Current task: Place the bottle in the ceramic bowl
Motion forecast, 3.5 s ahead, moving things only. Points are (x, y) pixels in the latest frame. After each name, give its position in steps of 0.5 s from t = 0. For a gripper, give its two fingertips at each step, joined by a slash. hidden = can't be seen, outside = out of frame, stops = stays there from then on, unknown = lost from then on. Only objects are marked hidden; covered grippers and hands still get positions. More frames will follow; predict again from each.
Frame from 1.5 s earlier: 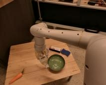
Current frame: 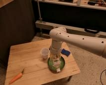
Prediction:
clear plastic bottle with white cap: (57, 63) (58, 65) (58, 65) (58, 64) (58, 63) (58, 63) (58, 63) (57, 64)
robot's right gripper: (54, 60)/(53, 60) (56, 62)/(55, 62) (56, 62)/(55, 63) (56, 61)/(55, 61) (56, 61)/(55, 61) (58, 61)/(53, 61) (61, 60)/(50, 61) (61, 60)/(50, 61)

